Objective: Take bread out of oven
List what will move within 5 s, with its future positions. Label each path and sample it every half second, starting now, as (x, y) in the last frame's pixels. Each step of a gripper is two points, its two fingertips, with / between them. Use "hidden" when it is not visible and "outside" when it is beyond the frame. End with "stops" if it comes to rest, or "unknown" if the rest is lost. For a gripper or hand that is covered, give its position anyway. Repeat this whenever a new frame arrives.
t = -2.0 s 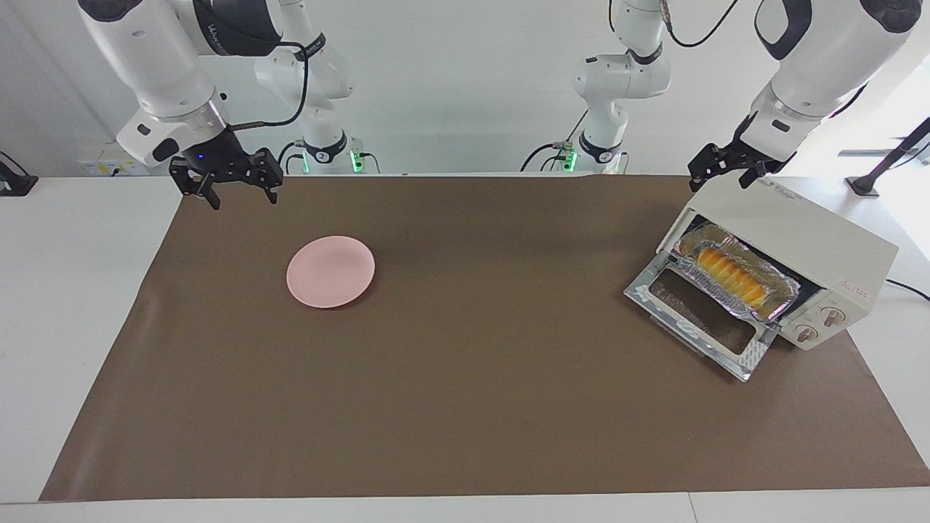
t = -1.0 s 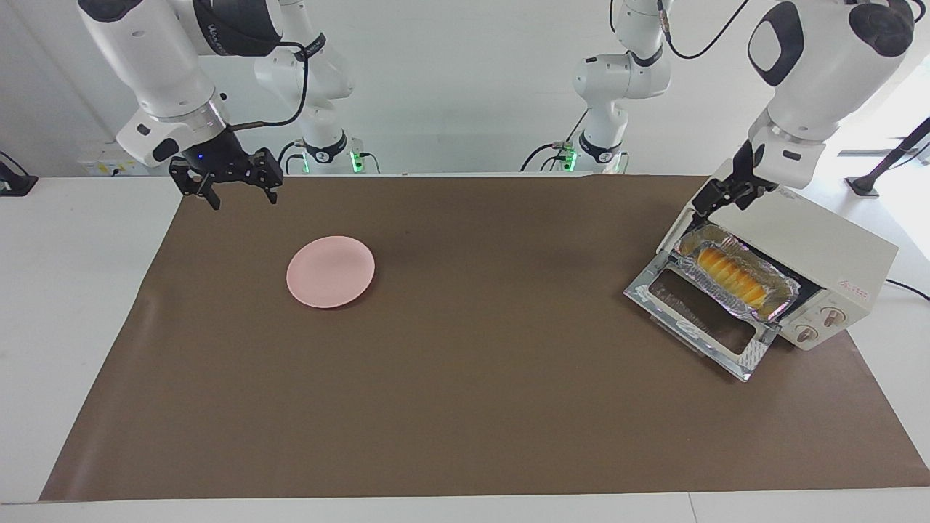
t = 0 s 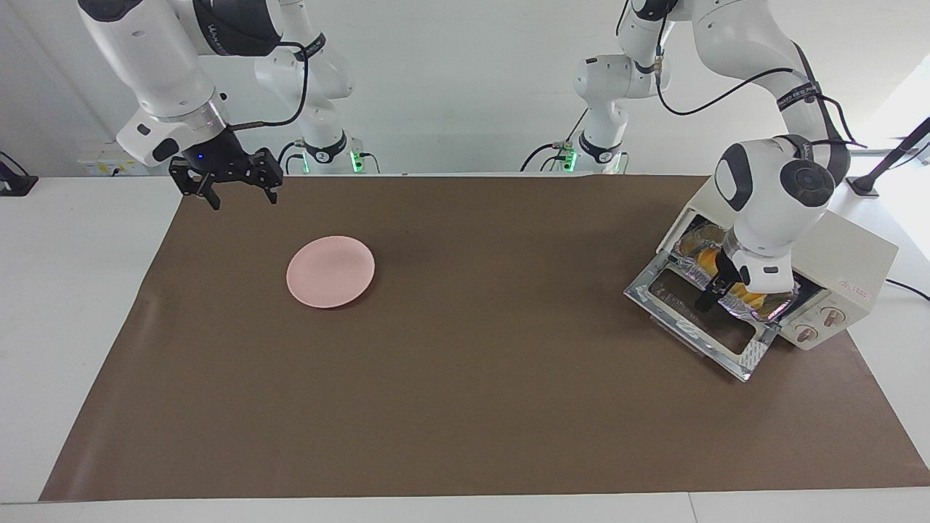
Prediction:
foil tray: (735, 272) (731, 277) (720, 293) (505, 296) (487, 300) (484, 299) (484, 299) (484, 299) (484, 299) (484, 300) (472, 305)
yellow bread loaf: (732, 276) (726, 281) (716, 297) (502, 299) (485, 306) (484, 304) (484, 304) (484, 304) (484, 304) (484, 304) (472, 311)
robot's left gripper: (699, 312)/(719, 287) (704, 299)/(705, 298) (617, 313)/(618, 313) (471, 299)/(472, 299) (455, 301)/(459, 301) (480, 307)/(520, 300) (690, 238)/(736, 227) (694, 203)/(739, 197) stops
robot's right gripper: (219, 205)/(271, 200) (217, 205)/(270, 200) (216, 202)/(269, 198) (216, 202)/(269, 198) (218, 203)/(270, 198) (249, 211)/(300, 204) (342, 254)/(389, 250) (417, 282)/(460, 283) (430, 316)/(471, 318) (446, 318)/(460, 318) (449, 320)/(449, 320)

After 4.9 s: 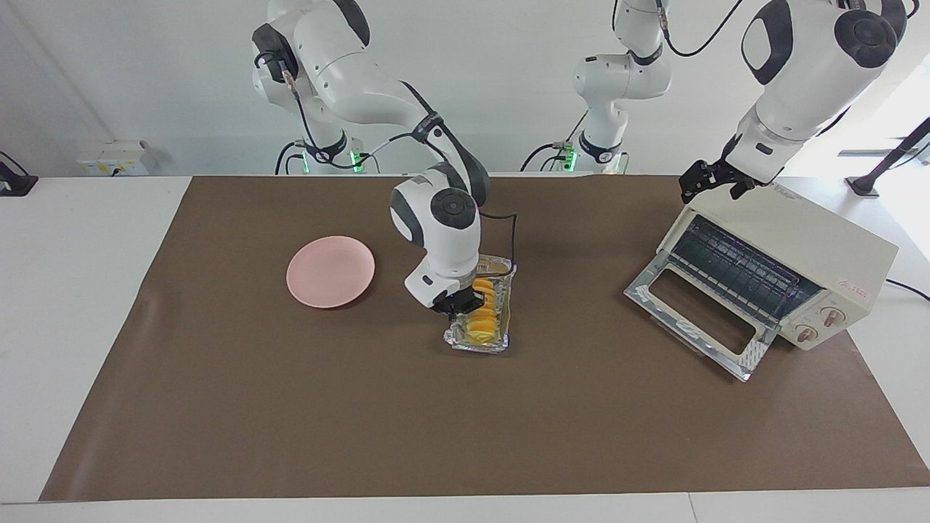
foil tray: (481, 304) (418, 319) (360, 348) (334, 364) stops
yellow bread loaf: (481, 309) (418, 325) (362, 352) (338, 368) (340, 370) (340, 370) (339, 369) (332, 307) (338, 255) (340, 260) (340, 266)
robot's right gripper: (452, 319)/(452, 319) (372, 340)/(372, 340) (310, 383)/(311, 383) (303, 386)/(313, 383) (308, 372)/(345, 363) (323, 381)/(356, 373) (332, 371)/(339, 370) (323, 313)/(328, 312) (335, 254)/(339, 253) (337, 258)/(341, 257) (338, 269)/(345, 268)

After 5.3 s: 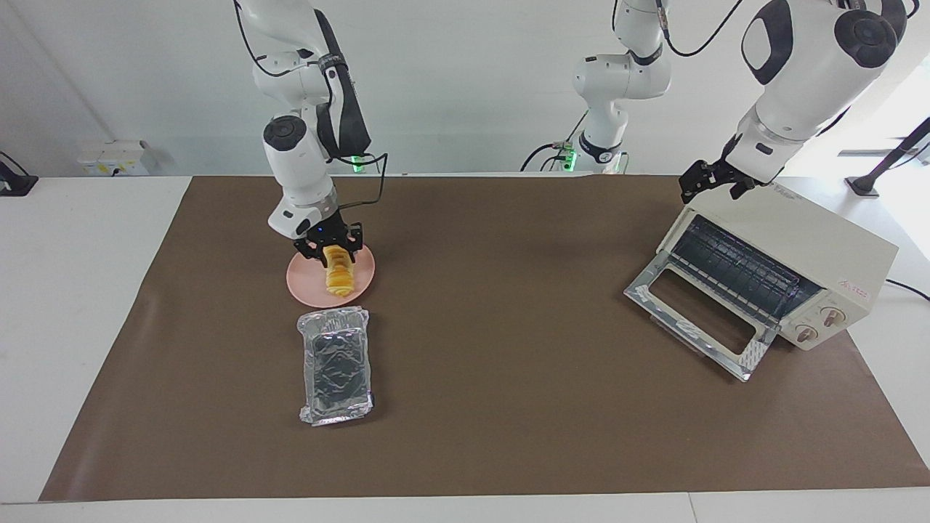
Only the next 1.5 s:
robot's right gripper: (327, 266)/(352, 261) (276, 245)/(321, 235) (225, 191)/(276, 182) (202, 189)/(256, 183)

